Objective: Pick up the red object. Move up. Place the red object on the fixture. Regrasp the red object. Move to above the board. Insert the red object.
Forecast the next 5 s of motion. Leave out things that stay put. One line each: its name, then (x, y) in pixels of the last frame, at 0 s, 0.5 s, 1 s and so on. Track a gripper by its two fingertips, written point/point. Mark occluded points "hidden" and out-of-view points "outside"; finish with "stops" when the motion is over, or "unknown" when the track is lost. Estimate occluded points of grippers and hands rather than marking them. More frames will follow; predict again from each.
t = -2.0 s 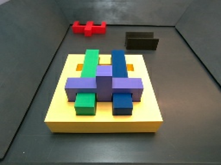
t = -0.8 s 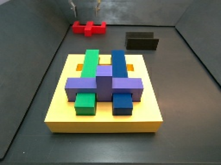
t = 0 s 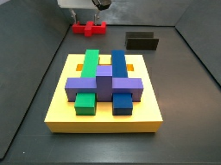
red three-pronged block: (89, 28) (89, 28) (89, 28) (89, 28) (89, 28) (89, 28) (91, 25) (94, 19) (98, 14) (106, 13) (113, 12)
robot gripper: (76, 24)/(96, 25) (77, 28)/(97, 30) (80, 30)/(95, 31) (83, 32)/(93, 33) (83, 33)/(92, 34) (83, 33)/(92, 34) (85, 30)/(94, 31) (88, 24)/(97, 24) (92, 18)/(102, 19) (100, 16)/(110, 17) (107, 14)/(118, 15)

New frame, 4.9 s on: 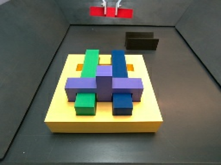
red three-pronged block: (111, 12) (119, 11) (126, 10) (133, 10) (140, 14) (147, 21) (146, 29) (144, 33) (143, 35) stops
robot gripper: (105, 14)/(116, 15) (113, 12)/(125, 13) (121, 10)/(133, 11) (129, 9)/(141, 10) (136, 12)/(149, 13) (143, 20)/(155, 20) (143, 28)/(154, 27) (137, 33)/(155, 32) (135, 32)/(158, 31) (136, 27)/(161, 26) (140, 20)/(165, 20)

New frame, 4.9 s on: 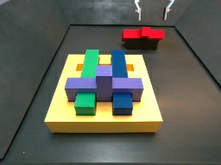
red three-pronged block: (143, 35) (143, 35) (143, 35) (143, 35) (143, 35) (143, 35) (143, 35) (144, 35) (145, 34) (146, 33) (147, 26)
robot gripper: (140, 20)/(165, 20) (143, 18)/(167, 18) (141, 19)/(166, 19) (140, 21)/(165, 21) (138, 23)/(163, 23) (135, 27)/(158, 27) (133, 30)/(156, 31) (134, 32)/(154, 33) (139, 32)/(153, 32) (142, 31)/(152, 31) (143, 24)/(153, 24)

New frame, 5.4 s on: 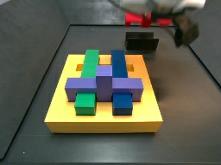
red three-pronged block: (149, 17) hidden hidden hidden hidden hidden (107, 10) (108, 24) (109, 37) (105, 40) (103, 42)
robot gripper: (144, 15)/(154, 15) outside outside outside outside outside outside outside (100, 34)/(118, 33) (96, 35)/(114, 34) (94, 37)/(111, 36)

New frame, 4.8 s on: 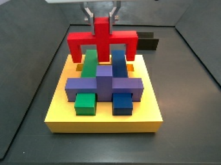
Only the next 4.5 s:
red three-pronged block: (103, 41) (104, 45) (105, 48) (105, 50) (106, 50) (106, 51) (105, 51) (105, 50) (104, 51) (104, 55)
robot gripper: (93, 35)/(111, 34) (95, 40)/(112, 39) (97, 44)/(113, 43) (97, 45)/(113, 45) (98, 46)/(114, 45) (98, 46)/(114, 45) (97, 46)/(113, 45) (97, 46)/(112, 45) (96, 47)/(112, 46) (96, 50)/(112, 50)

